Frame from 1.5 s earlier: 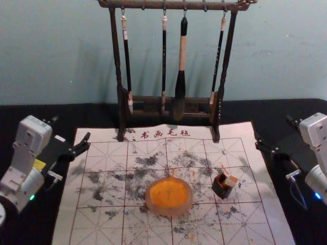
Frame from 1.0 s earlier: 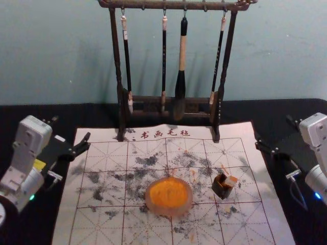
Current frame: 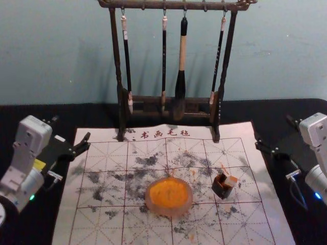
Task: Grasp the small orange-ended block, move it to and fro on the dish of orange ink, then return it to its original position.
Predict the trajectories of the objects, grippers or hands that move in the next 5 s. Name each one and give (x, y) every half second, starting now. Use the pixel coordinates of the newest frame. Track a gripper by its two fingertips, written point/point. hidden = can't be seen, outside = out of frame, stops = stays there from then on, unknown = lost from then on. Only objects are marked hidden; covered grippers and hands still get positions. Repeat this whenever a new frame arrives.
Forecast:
robot's right gripper: (257, 133)/(287, 117) (257, 133)/(287, 117) (256, 133)/(285, 117) (259, 136)/(289, 118) (257, 166)/(282, 141) (247, 196)/(265, 166) (237, 199)/(253, 170) (230, 195)/(246, 166) (228, 190)/(243, 163) stops

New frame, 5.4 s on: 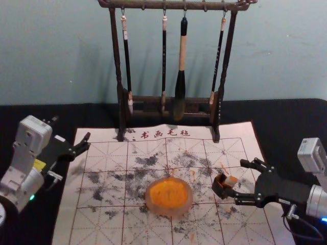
small orange-ended block: (227, 186) (227, 186) (228, 184) (229, 182) (230, 182) (230, 181) (238, 171) (235, 158) (212, 165) (194, 178) (186, 186)
robot's right gripper: (227, 189)/(241, 162) (228, 184)/(238, 165) (233, 178)/(236, 172) (234, 177)/(236, 174) (234, 177)/(236, 174) (235, 176)/(236, 173) (243, 167)/(245, 164) (243, 152)/(244, 149) (217, 161)/(218, 157) (198, 172)/(199, 169) (188, 181)/(189, 177)

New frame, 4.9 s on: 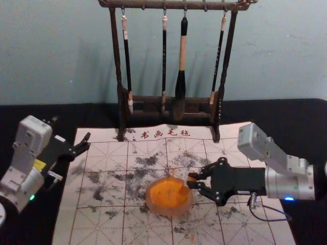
small orange-ended block: (188, 185) (179, 190) (174, 193) (171, 189) (171, 185) (173, 190) (175, 195) (176, 189) (176, 183) (174, 187) (172, 191)
robot's right gripper: (189, 180)/(190, 177) (180, 185)/(181, 181) (174, 188)/(174, 184) (170, 185)/(170, 181) (172, 177)/(173, 173) (181, 183)/(181, 179) (177, 191)/(177, 187) (173, 184)/(174, 180) (178, 176)/(179, 172) (181, 184)/(182, 180) (175, 189)/(175, 185)

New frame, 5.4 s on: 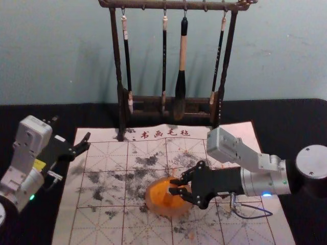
small orange-ended block: (170, 193) (169, 189) (174, 185) (177, 186) (175, 186) (173, 186) (174, 188) (177, 191) (179, 194) (176, 192) (178, 185)
robot's right gripper: (171, 188)/(171, 184) (169, 183)/(170, 179) (175, 177)/(176, 174) (181, 186)/(182, 182) (177, 194)/(177, 190) (172, 187)/(173, 184) (177, 176)/(178, 173) (183, 182)/(183, 178) (181, 189)/(181, 185) (177, 185)/(177, 181) (180, 177)/(181, 173)

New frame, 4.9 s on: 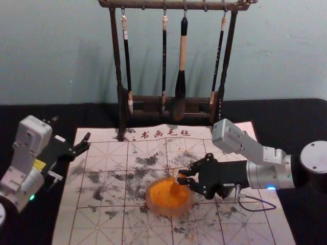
small orange-ended block: (177, 184) (182, 186) (186, 179) (203, 168) (226, 161) (232, 168) (232, 175) (230, 179) (227, 183) stops
robot's right gripper: (179, 178)/(180, 174) (183, 179)/(184, 176) (185, 174)/(186, 171) (206, 161)/(207, 157) (230, 155)/(231, 152) (235, 163)/(237, 160) (236, 170)/(237, 166) (232, 173)/(233, 169) (229, 177)/(231, 174) stops

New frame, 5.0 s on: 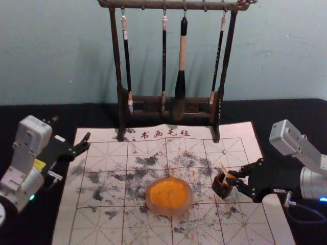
robot's right gripper: (228, 178)/(229, 174) (228, 178)/(229, 174) (227, 180)/(229, 172) (223, 187)/(230, 165) (223, 191)/(232, 161) (228, 148)/(247, 123) (255, 133)/(283, 115) (257, 152)/(285, 135) stops

